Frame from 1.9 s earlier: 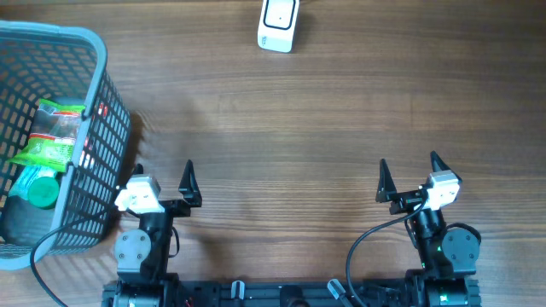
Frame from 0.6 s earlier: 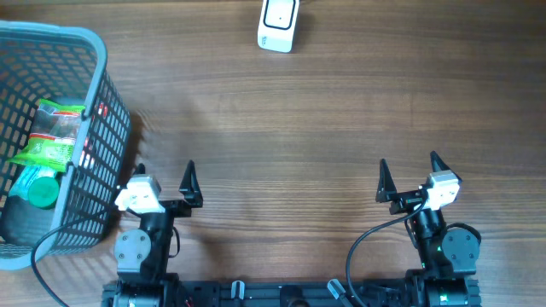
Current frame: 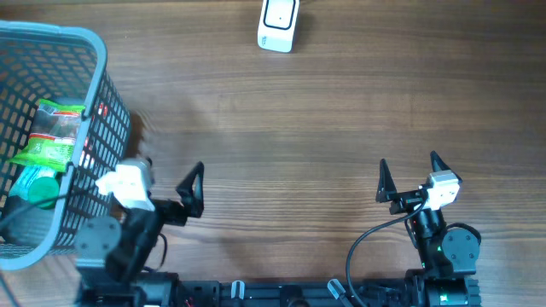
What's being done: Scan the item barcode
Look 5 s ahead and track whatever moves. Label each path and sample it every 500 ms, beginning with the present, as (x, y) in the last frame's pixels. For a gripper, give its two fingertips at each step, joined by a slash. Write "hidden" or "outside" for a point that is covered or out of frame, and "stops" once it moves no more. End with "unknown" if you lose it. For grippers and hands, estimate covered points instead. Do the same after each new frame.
robot's left gripper: (155, 163)/(200, 167) (151, 130)/(198, 127) (20, 137)/(58, 85) (1, 212)/(7, 159) (43, 219)/(47, 174) (52, 217)/(58, 176) (60, 211)/(64, 186) (6, 181)/(8, 151) (106, 77)/(124, 49) (259, 124)/(289, 119) (303, 152)/(328, 162)

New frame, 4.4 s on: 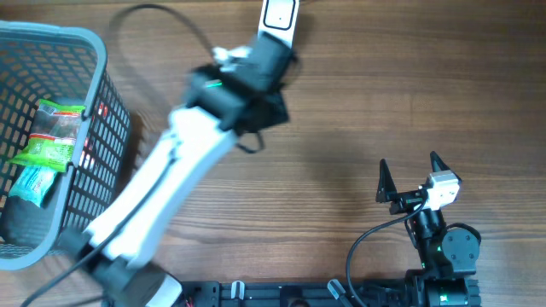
green snack bag: (51, 136) (51, 136) (51, 136) (51, 136) (51, 136) (51, 136) (57, 132) (15, 90) (133, 119) (251, 148) (260, 162)
robot's left gripper: (243, 117)/(274, 108) (301, 149)/(326, 157) (294, 141)/(332, 159) (69, 68)/(128, 37) (14, 161)/(28, 114) (53, 173)/(61, 133) (70, 147)/(70, 145) (11, 108)/(12, 107) (97, 106)/(97, 105) (243, 162)/(243, 162) (228, 168)/(267, 155)

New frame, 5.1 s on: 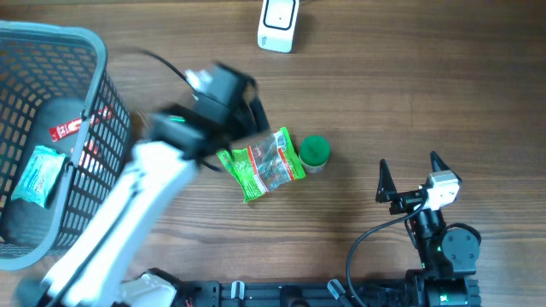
small red tissue pack: (88, 155) (88, 155) (87, 155) (86, 154) hidden (89, 74) hidden hidden hidden (358, 144) (359, 162)
robot's left gripper: (211, 125)/(256, 109) outside/(16, 78) (55, 160)/(81, 123) (86, 177)/(112, 145) (97, 169)/(103, 162) (25, 106)/(33, 93) (231, 118)/(243, 113) (280, 169)/(291, 166) (324, 155)/(339, 155) (345, 160)/(355, 162) (349, 169)/(374, 174)

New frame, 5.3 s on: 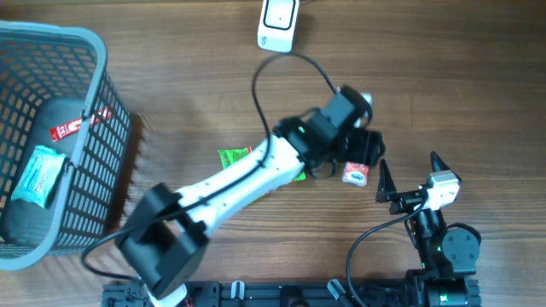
teal wipes packet: (39, 176) (39, 176) hidden (39, 176) (42, 174) hidden hidden hidden (73, 123) (119, 146) (165, 169)
robot's left gripper: (354, 143)/(383, 149) (224, 84)/(263, 76) (20, 136)/(47, 84) (45, 170)/(55, 127) (55, 185)/(60, 146) (49, 187)/(54, 150) (58, 176)/(58, 175) outside (128, 136)/(128, 135) (220, 181)/(220, 181) (203, 182)/(238, 158)

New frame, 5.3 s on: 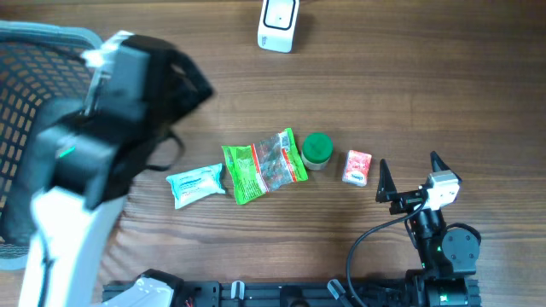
teal wipes packet: (196, 185) (196, 185) (196, 185) (196, 185) (196, 185) (196, 185) hidden hidden hidden (182, 184) (182, 184)
red stick sachet: hidden hidden (81, 124) (72, 121) (46, 114) (20, 106) (85, 131) (172, 163) (222, 186) (218, 191) (218, 191)
robot's left gripper: (145, 104)/(191, 71) (11, 136)/(20, 80) (55, 139)/(61, 98) (73, 135)/(80, 98) (88, 131)/(88, 130) (25, 117)/(25, 117) (126, 115)/(126, 115) (218, 173)/(218, 173) (208, 184)/(247, 177) (203, 165)/(244, 157) (159, 86)/(216, 77)

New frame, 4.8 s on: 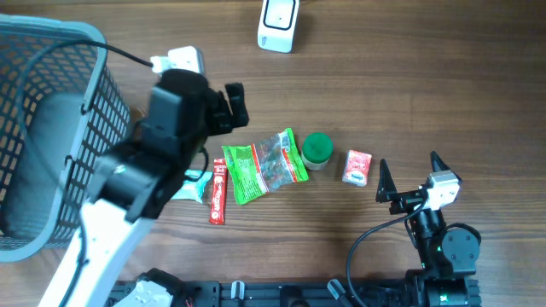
robot's left gripper: (189, 97)/(239, 89) (80, 67)/(145, 45) outside outside/(32, 68) outside/(13, 100) outside/(18, 190) outside outside outside stops
robot's right gripper: (384, 160)/(430, 153) (384, 160)/(430, 153) (384, 160)/(430, 153) (384, 160)/(430, 153) (373, 169)/(413, 147) (378, 133)/(418, 129) (337, 126)/(377, 131) (312, 124)/(355, 132) (306, 138)/(346, 139) (302, 143)/(341, 139) (301, 131)/(336, 112)

